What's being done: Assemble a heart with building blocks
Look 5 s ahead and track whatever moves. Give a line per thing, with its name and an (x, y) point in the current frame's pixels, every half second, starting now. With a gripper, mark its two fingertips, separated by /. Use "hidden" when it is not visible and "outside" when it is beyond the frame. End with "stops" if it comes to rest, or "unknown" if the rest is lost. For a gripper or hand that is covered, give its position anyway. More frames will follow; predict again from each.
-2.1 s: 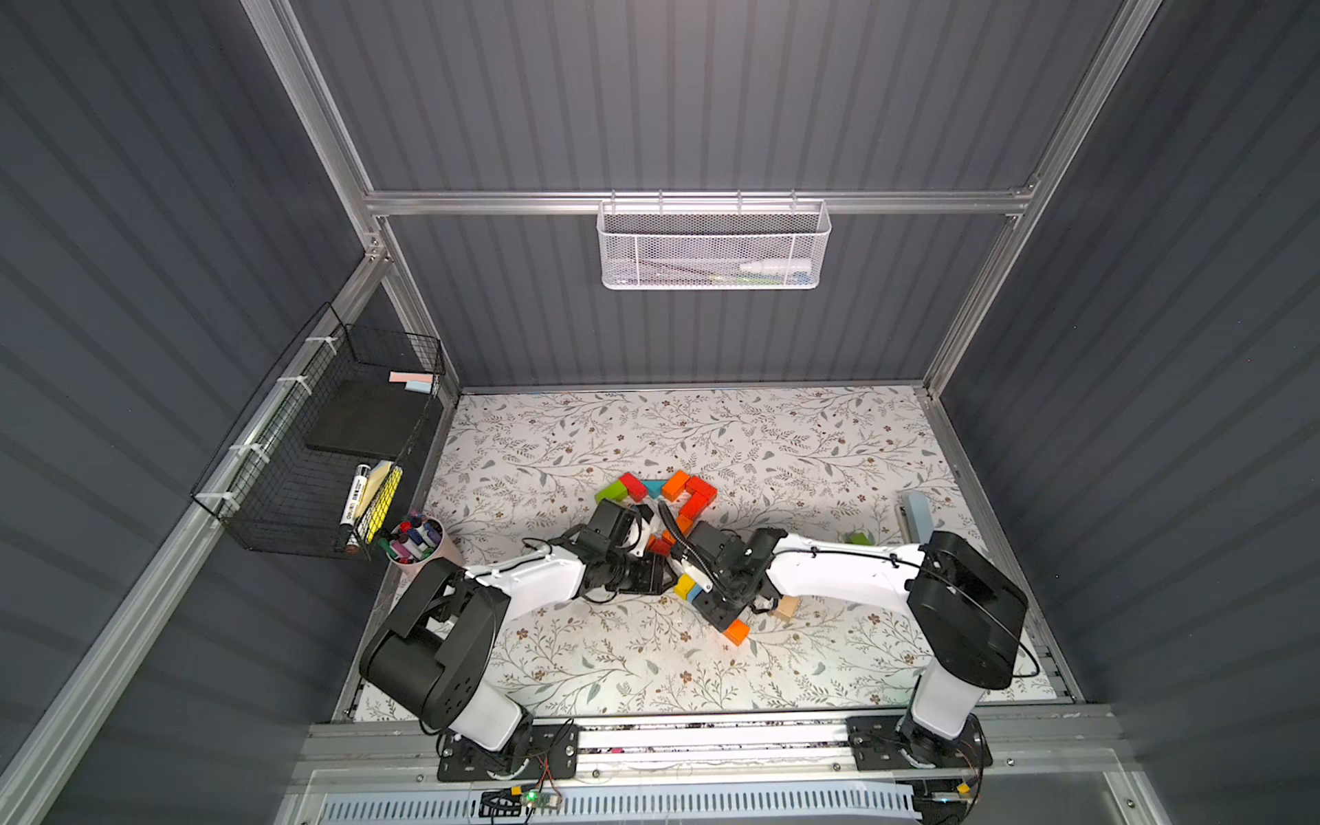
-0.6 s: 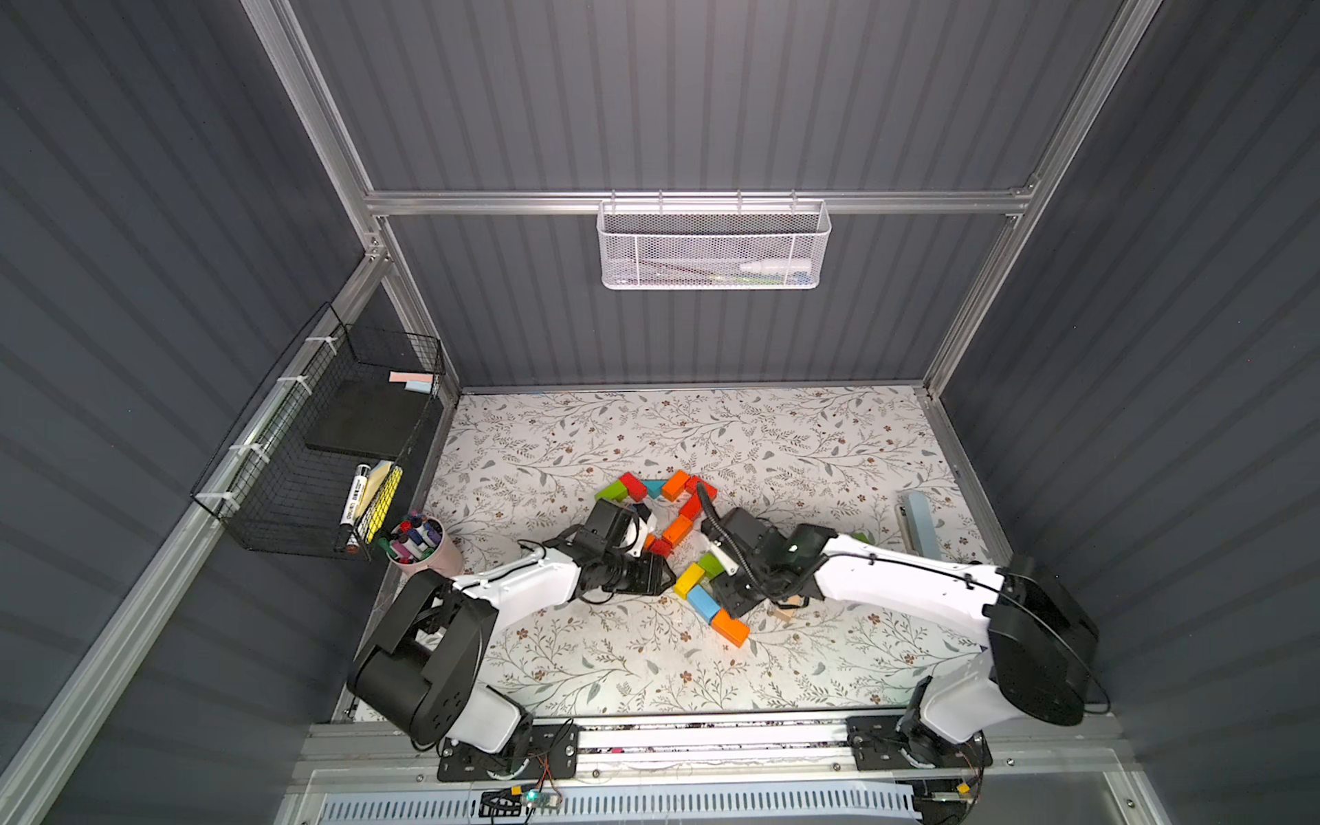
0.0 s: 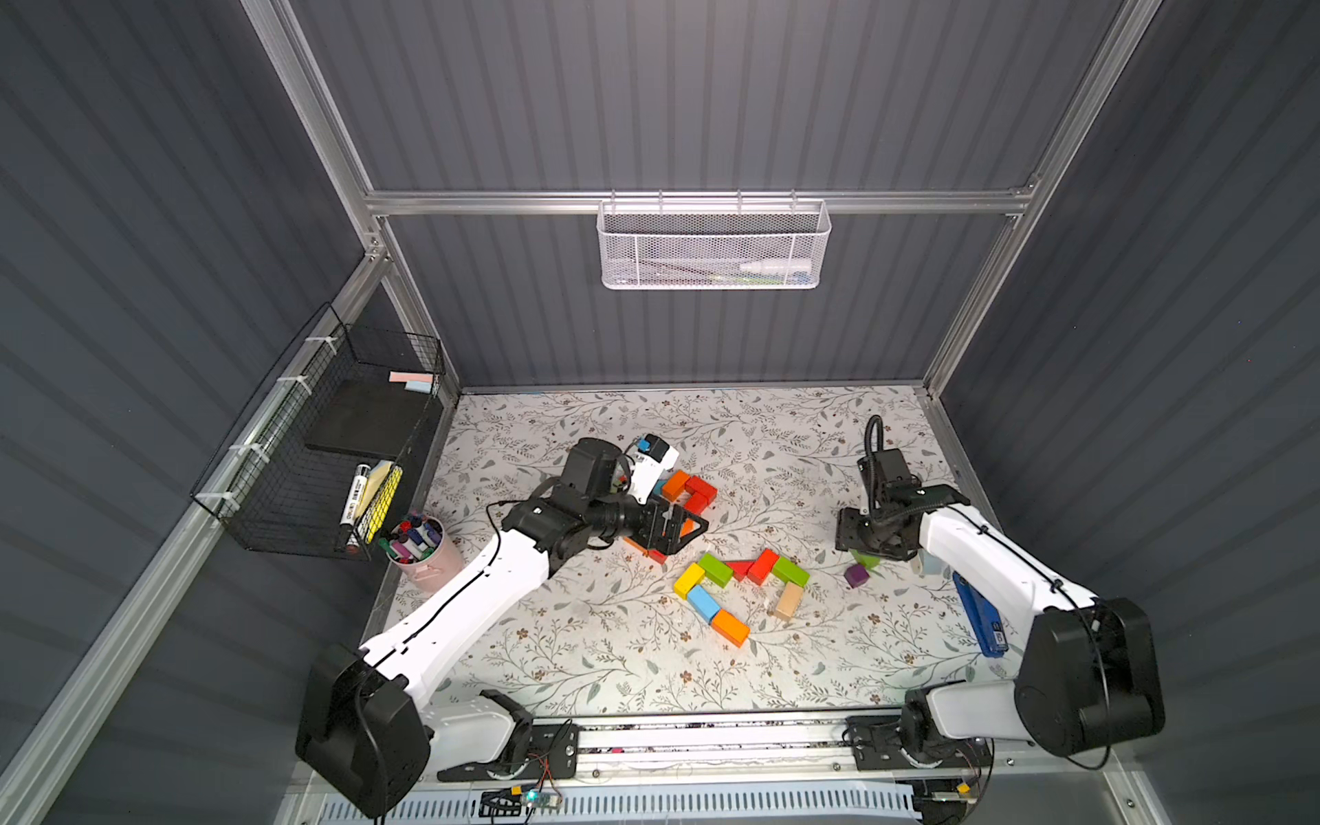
green rectangular block: (864, 551) (864, 551) (864, 551) (841, 558) (809, 596) (778, 643) (771, 639) (770, 638) (769, 637) hidden hidden
robot's left gripper: (671, 509)/(707, 526) (674, 518)/(705, 543) (671, 520)/(703, 546) (667, 517)/(701, 542) (646, 504)/(687, 527) stops
robot's right gripper: (837, 537)/(868, 543) (849, 539)/(883, 547) (857, 536)/(871, 539) (840, 511)/(855, 513) (794, 598)/(809, 601) (768, 621)/(783, 627) (769, 618)/(783, 625) (771, 618)/(785, 626) (764, 611)/(789, 626) (756, 622)/(788, 636) (766, 648)/(787, 651)

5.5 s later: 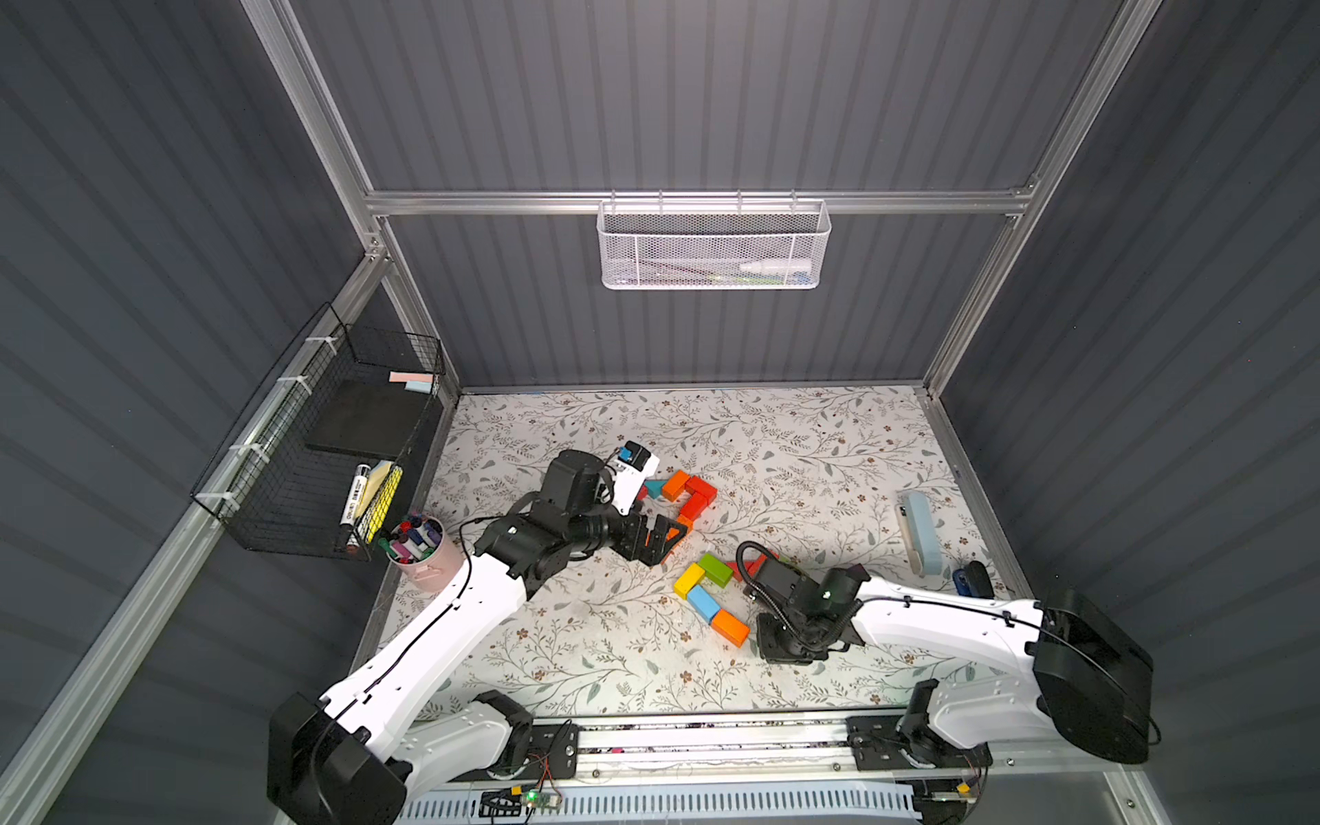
robot's left gripper: (644, 509)/(685, 530) (644, 510)/(686, 530) (644, 510)/(686, 531) (644, 513)/(685, 533) (644, 513)/(685, 534) (644, 514)/(685, 534) (645, 515)/(686, 535) (645, 516)/(686, 535) (640, 514)/(683, 532) (609, 510)/(657, 521) (610, 511)/(658, 521)
robot's right gripper: (765, 649)/(776, 649) (760, 641)/(770, 641) (783, 616)/(806, 617) (835, 560)/(863, 566) (840, 571)/(871, 577) (846, 567)/(868, 570) (837, 563)/(852, 563) (790, 603)/(803, 598) (757, 649)/(767, 637) (743, 643)/(752, 630) (742, 641)/(751, 627)

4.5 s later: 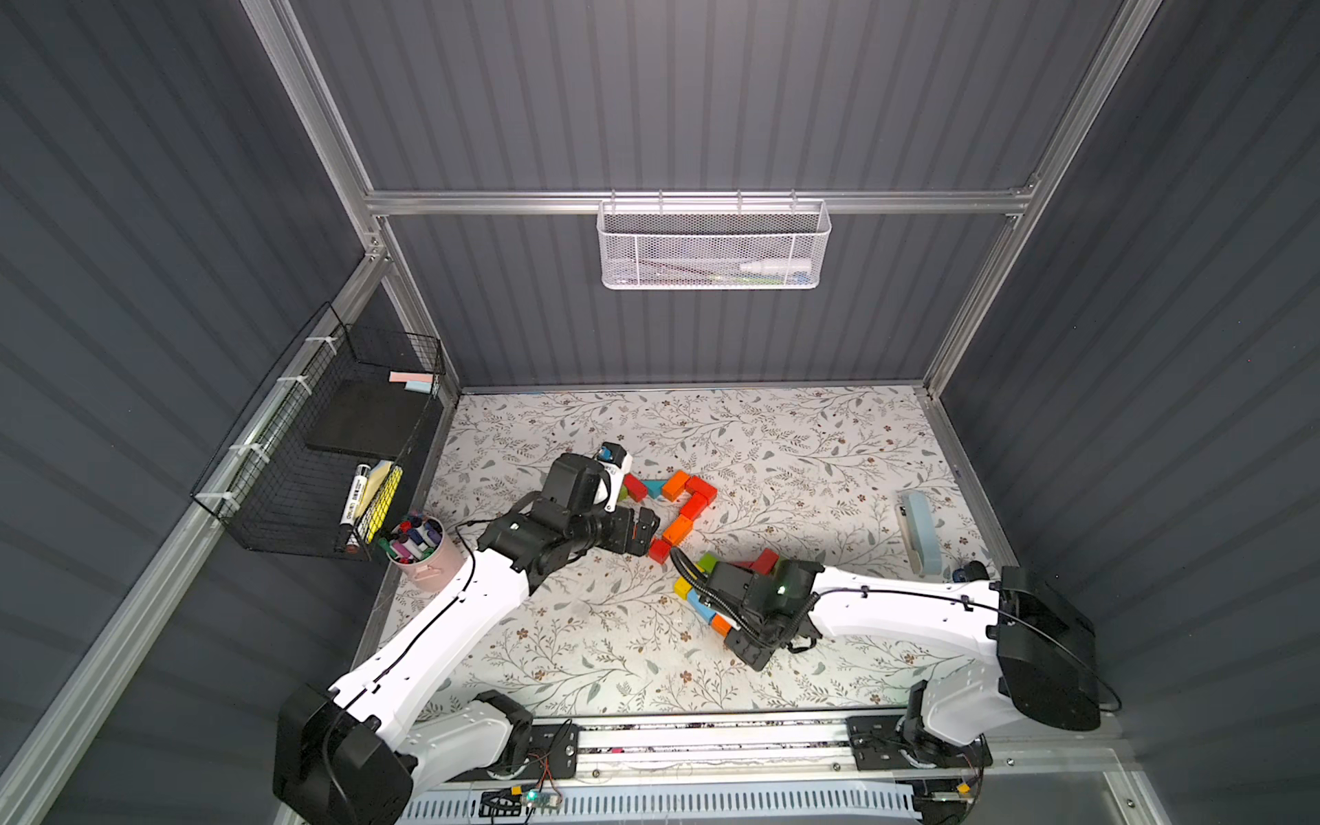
robot's left gripper: (609, 510)/(657, 521) (610, 511)/(658, 521) (611, 511)/(659, 522) (611, 512)/(659, 522) (612, 512)/(660, 522) (613, 512)/(660, 523) (612, 512)/(660, 522) (612, 512)/(660, 522) (596, 486)/(647, 494) (539, 465)/(593, 468) (507, 491)/(558, 491)
robot's right gripper: (743, 643)/(752, 630) (742, 641)/(751, 627) (742, 641)/(752, 626) (742, 641)/(753, 625) (740, 639)/(750, 626) (749, 665)/(754, 661) (746, 659)/(748, 657) (740, 650)/(746, 646) (735, 553)/(777, 531) (850, 473)/(902, 476) (859, 510)/(908, 517)

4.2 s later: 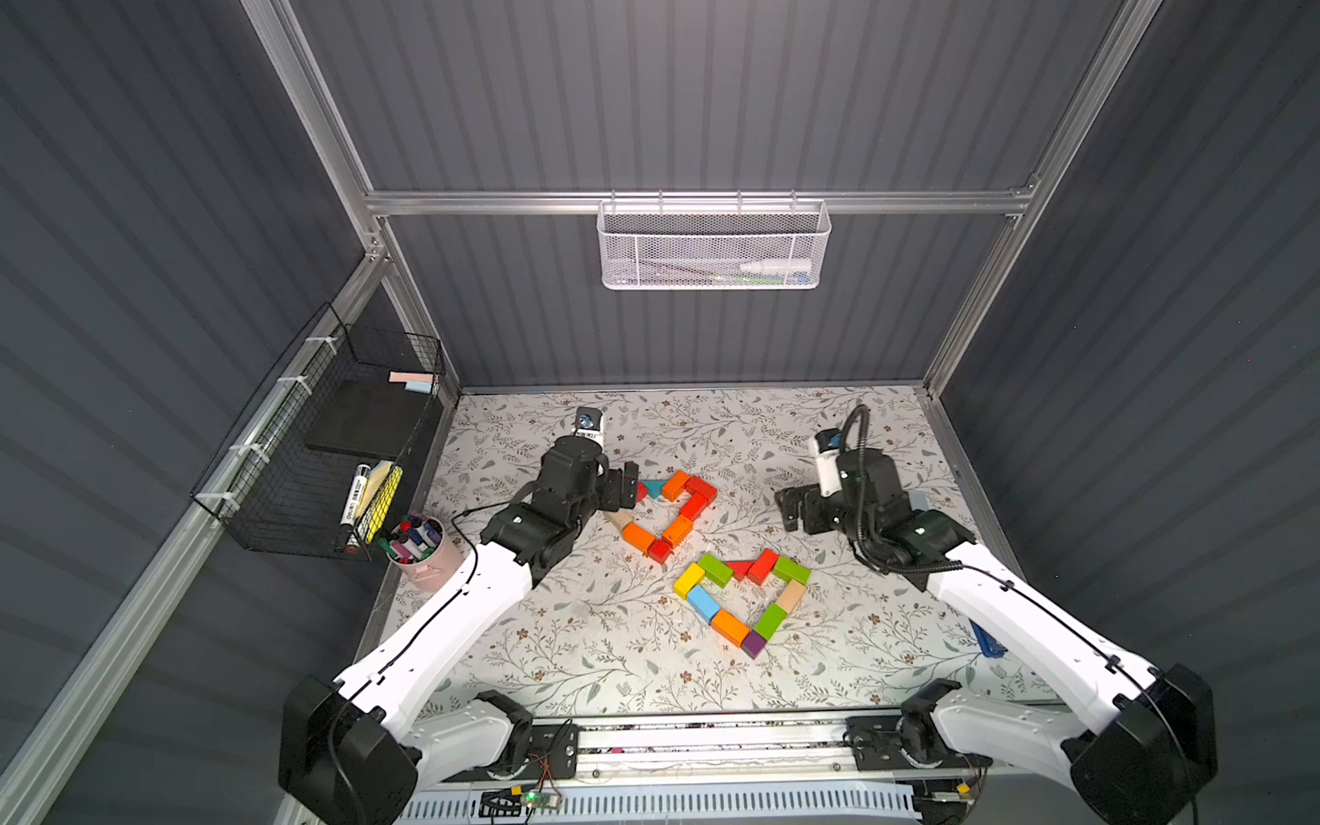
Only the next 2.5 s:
robot's left gripper: (574, 459)/(629, 464) (511, 482)/(564, 482) (510, 491)/(560, 491) (506, 488)/(558, 489) (532, 484)/(579, 489) (530, 481)/(577, 484)
robot's right gripper: (778, 493)/(827, 483) (866, 492)/(918, 498) (854, 500)/(901, 506) (843, 488)/(889, 489) stops

